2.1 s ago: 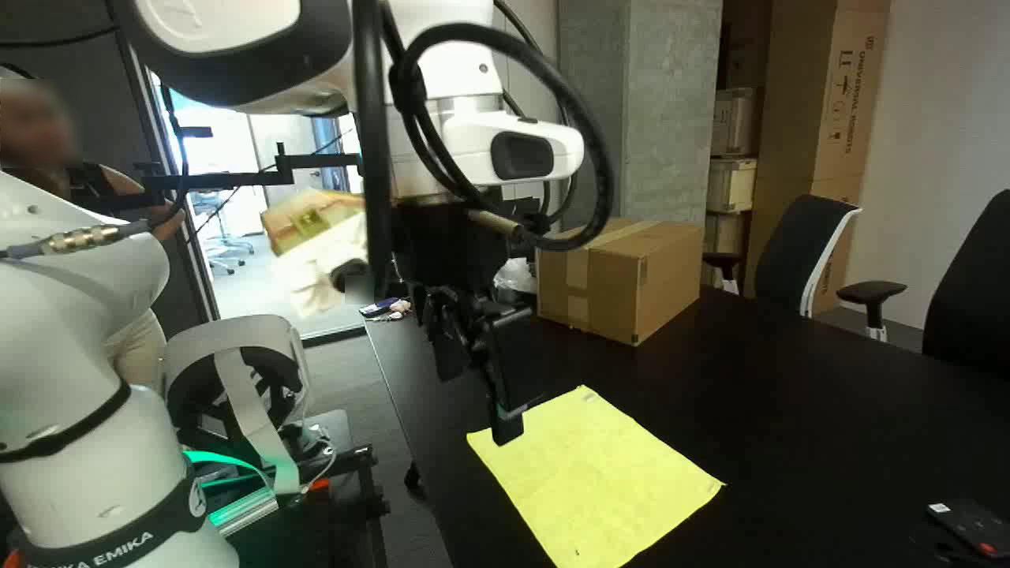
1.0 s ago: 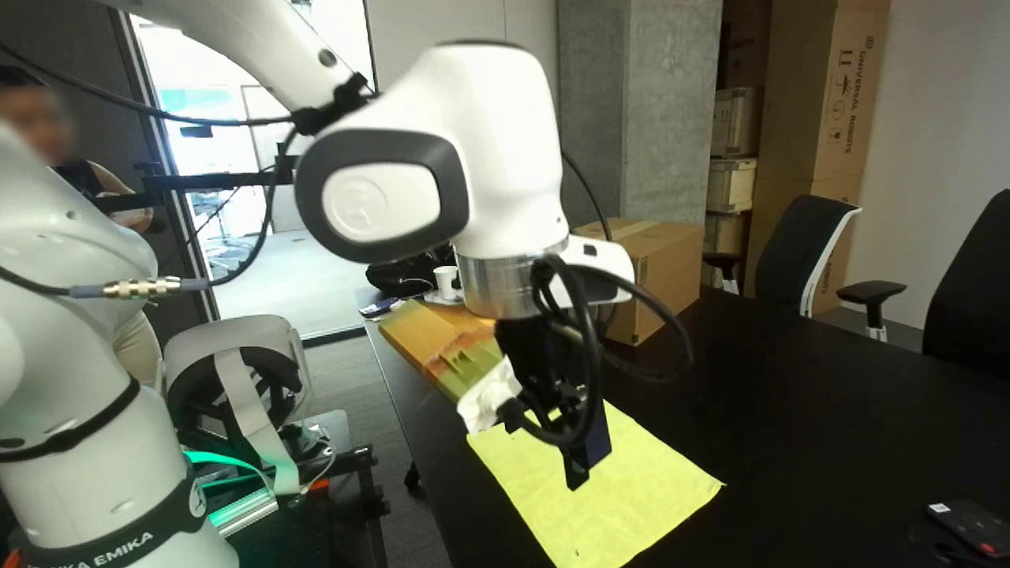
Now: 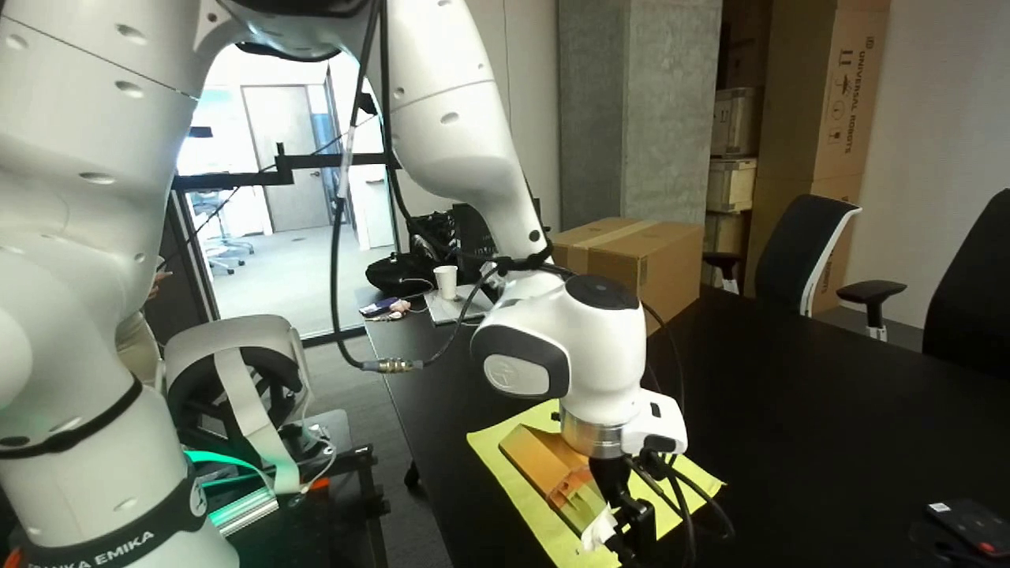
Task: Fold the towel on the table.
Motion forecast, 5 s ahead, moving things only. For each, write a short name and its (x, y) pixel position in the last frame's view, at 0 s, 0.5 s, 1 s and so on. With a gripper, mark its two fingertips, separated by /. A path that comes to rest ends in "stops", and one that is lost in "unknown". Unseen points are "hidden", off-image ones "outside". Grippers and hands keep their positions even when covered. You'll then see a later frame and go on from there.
yellow towel: (593, 475) (593, 475) (593, 475) (593, 476) (594, 477) (599, 473) (607, 462) (616, 460) (626, 459) stops
gripper: (624, 556)/(574, 506) outside/(564, 539) outside/(557, 540) outside/(555, 551) (561, 566)/(559, 564) (589, 548)/(586, 545) (634, 486)/(633, 485) (666, 439)/(664, 438) (698, 447)/(695, 445) (711, 424)/(693, 405) (655, 450)/(623, 417)

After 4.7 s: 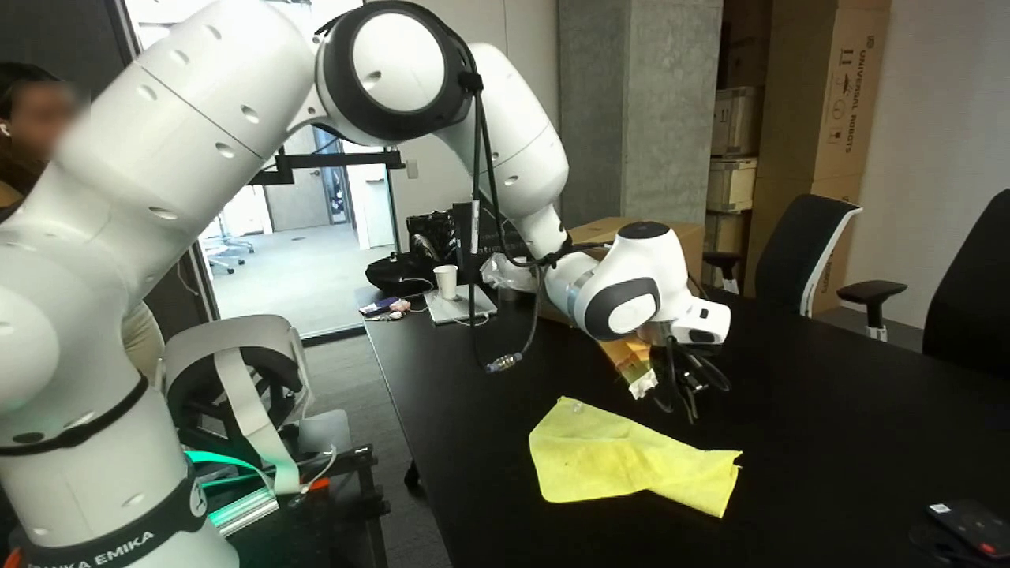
gripper: (698, 421)/(673, 394) (617, 482)/(582, 449) (564, 512)/(523, 484) (551, 499)/(507, 480) (567, 479)/(522, 466) (582, 474)/(538, 462) (586, 486)/(542, 472) (579, 478)/(560, 472) (568, 459)/(567, 459) (579, 429)/(577, 429) (592, 395)/(591, 396)

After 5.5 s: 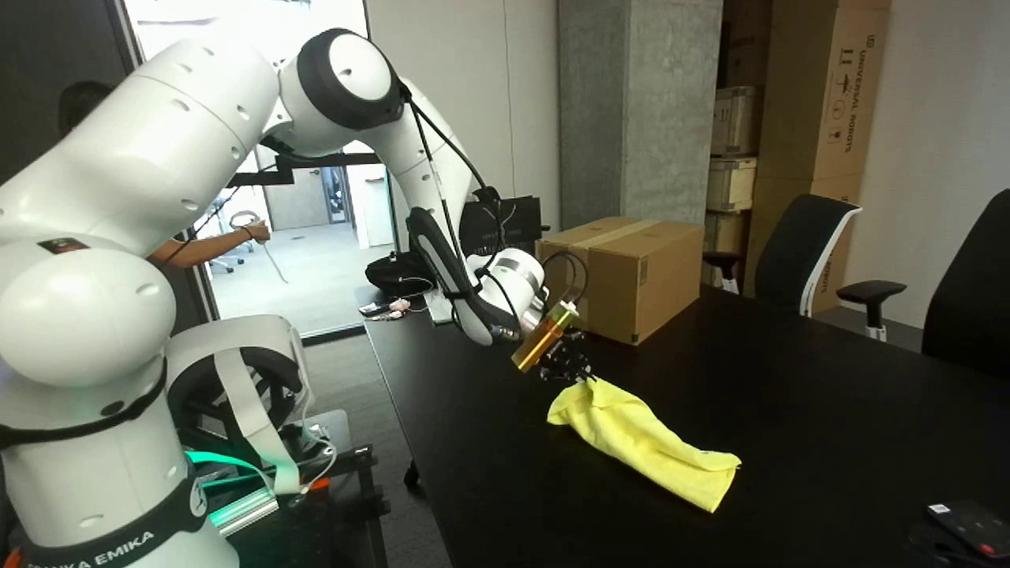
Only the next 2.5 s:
gripper: (593, 381)/(592, 382) (584, 369)/(574, 379) (603, 345)/(570, 363) (643, 365)/(595, 375) (601, 377)/(558, 370) (516, 325)/(484, 308)

